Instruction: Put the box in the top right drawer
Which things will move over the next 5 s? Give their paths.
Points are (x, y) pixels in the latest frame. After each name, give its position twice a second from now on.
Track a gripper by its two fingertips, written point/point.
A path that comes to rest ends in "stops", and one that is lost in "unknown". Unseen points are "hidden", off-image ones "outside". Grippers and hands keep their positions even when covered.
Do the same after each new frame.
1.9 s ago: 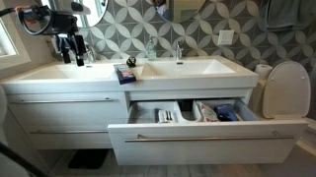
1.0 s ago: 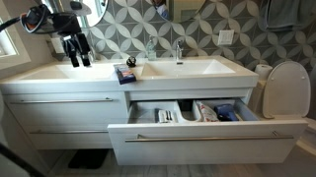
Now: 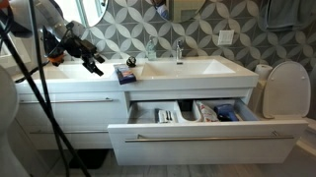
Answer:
gripper: (104, 62)/(103, 74) (106, 61)/(105, 73) (113, 65)/(111, 77) (118, 70)/(115, 81) (119, 76)/(116, 87) (121, 74)/(119, 87) (122, 71)/(121, 83) (125, 72)/(125, 83) (127, 73)/(128, 83) (128, 75)/(128, 79) (125, 72)/(125, 76)

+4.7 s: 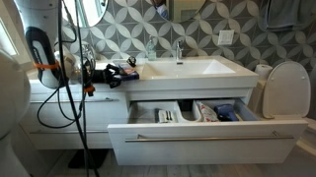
flat dark blue box: (126, 70) (126, 75) (127, 80) (127, 85) (130, 90) (137, 103) (146, 108) (153, 106) (159, 110) (162, 111) (165, 112)
gripper: (127, 74)/(127, 78) (122, 72)/(123, 76) (117, 88)/(119, 92) (114, 96)/(116, 100) (116, 99)/(118, 104) (125, 110)/(125, 116) (137, 109)/(137, 116) (150, 104)/(149, 111) (156, 107)/(155, 113) (162, 108)/(161, 113) (164, 107)/(163, 112)

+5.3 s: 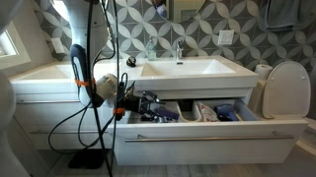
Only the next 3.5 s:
gripper: (164, 104)/(163, 115) (164, 105)/(162, 118) (163, 107)/(159, 123) (165, 111)/(159, 124) (157, 105)/(150, 117) (144, 99)/(134, 110) (131, 88)/(117, 96) (121, 75)/(105, 82)

